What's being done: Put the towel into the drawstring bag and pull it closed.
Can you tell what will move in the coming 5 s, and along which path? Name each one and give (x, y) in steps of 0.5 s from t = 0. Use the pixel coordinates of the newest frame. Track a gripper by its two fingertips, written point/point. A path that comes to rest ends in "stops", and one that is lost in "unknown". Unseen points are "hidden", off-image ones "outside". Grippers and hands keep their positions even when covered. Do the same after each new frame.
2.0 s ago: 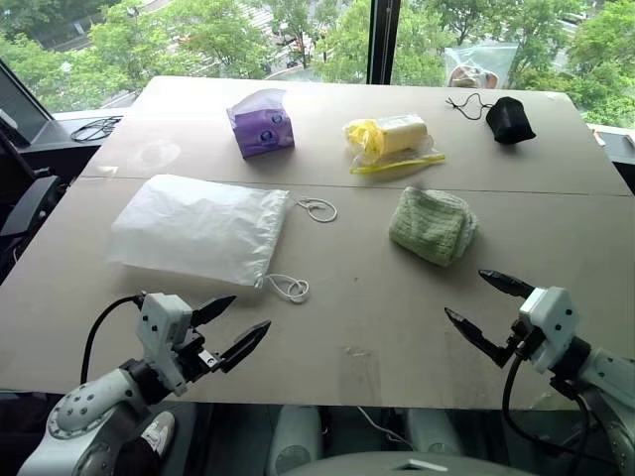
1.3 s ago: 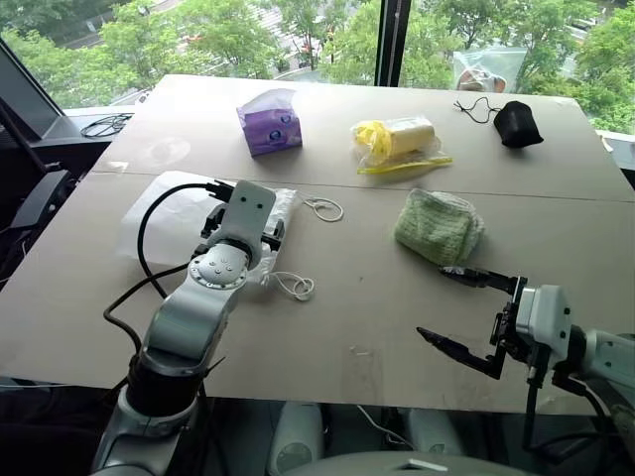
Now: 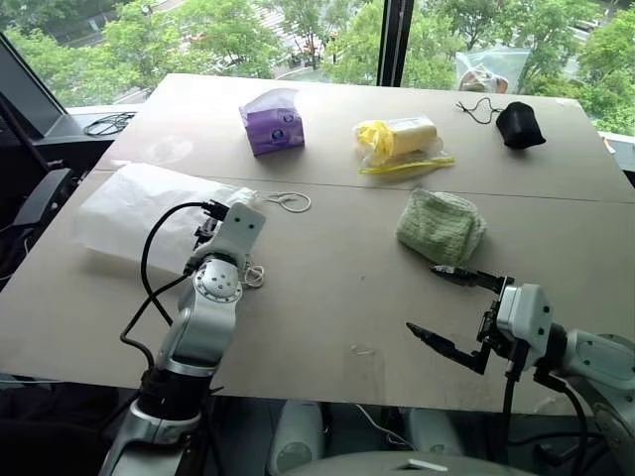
white drawstring bag: (161, 218) (161, 218) (140, 211) (232, 198) (238, 200) (241, 205) (253, 206) (253, 206) (263, 206) (275, 205) (287, 203)
green towel: (438, 226) (438, 226) (438, 226) (438, 226) (436, 229) (428, 232) (391, 246) (387, 267) (369, 261) (346, 254) (324, 257)
left gripper: (205, 224)/(228, 238) (184, 218)/(220, 239) (186, 214)/(210, 224) (265, 215)/(266, 218) (274, 214)/(274, 217) (274, 215)/(274, 218) (294, 220)/(293, 224) (295, 222)/(294, 225) (301, 225)/(301, 228) (310, 227)/(309, 230) (317, 222)/(317, 225)
right gripper: (430, 268)/(406, 323) (431, 267)/(406, 322) (440, 256)/(410, 298) (457, 224)/(430, 254) (444, 221)/(433, 230) (434, 227)/(427, 235) (394, 238)/(390, 243) (406, 237)/(383, 267) (392, 231)/(371, 256) (363, 235)/(352, 250) (335, 248)/(331, 254)

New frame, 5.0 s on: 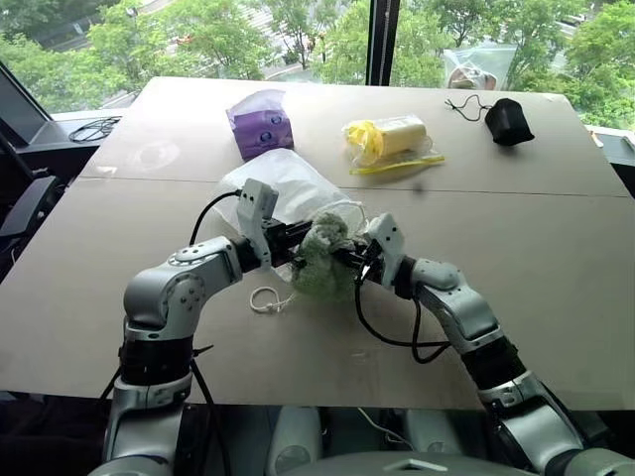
white drawstring bag: (287, 203) (284, 180) (280, 181) (280, 183) (292, 195) (272, 177) (254, 207) (254, 215) (241, 199) (248, 201) (254, 209)
green towel: (324, 257) (325, 245) (325, 241) (323, 240) (322, 236) (297, 229) (295, 236) (279, 235) (269, 227) stops
left gripper: (317, 222)/(317, 225) (319, 230)/(318, 233) (332, 240)/(331, 244) (342, 235)/(341, 238) (320, 212)/(319, 216) (309, 227)/(308, 230) (336, 235)/(335, 238) (319, 224)/(317, 228) (310, 219)/(309, 222) (319, 252)/(319, 255) (335, 236)/(334, 240)
right gripper: (335, 248)/(331, 254) (340, 234)/(337, 239) (343, 231)/(341, 235) (340, 233)/(338, 238) (338, 250)/(333, 256) (311, 228)/(308, 232) (316, 251)/(313, 257) (291, 244)/(288, 250) (298, 245)/(285, 257) (301, 243)/(298, 249) (302, 248)/(297, 256)

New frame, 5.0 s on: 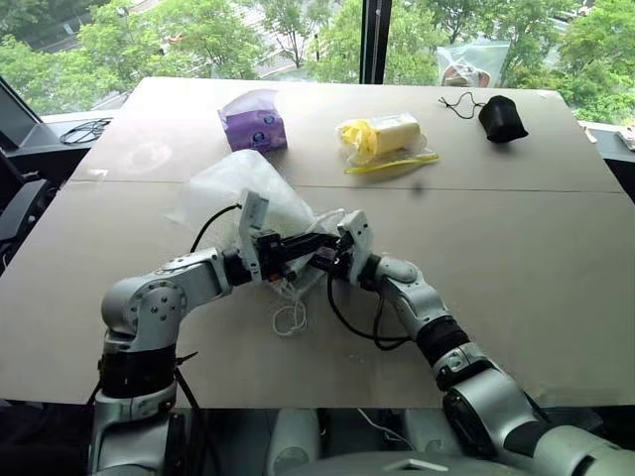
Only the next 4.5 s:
white drawstring bag: (254, 209) (280, 211) (287, 199) (288, 188) (285, 188) (282, 187) (278, 174) (270, 126) (297, 140) (314, 174)
green towel: (271, 224) (295, 228) (297, 217) (294, 206) (292, 207) (291, 208) (289, 201) (284, 169) (298, 165) (313, 178)
left gripper: (335, 236)/(334, 240) (319, 207)/(317, 210) (314, 195)/(312, 198) (303, 183)/(301, 186) (297, 209)/(300, 212) (291, 236)/(299, 238) (235, 199)/(240, 201) (77, 36)/(85, 37) (85, 96)/(92, 97) (258, 192)/(261, 196)
right gripper: (302, 248)/(297, 256) (395, 225)/(372, 245) (368, 225)/(354, 236) (340, 225)/(336, 230) (350, 225)/(346, 230) (359, 225)/(355, 230) (376, 191)/(372, 196) (436, 76)/(433, 82) (519, 81)/(517, 88) (422, 236)/(421, 244)

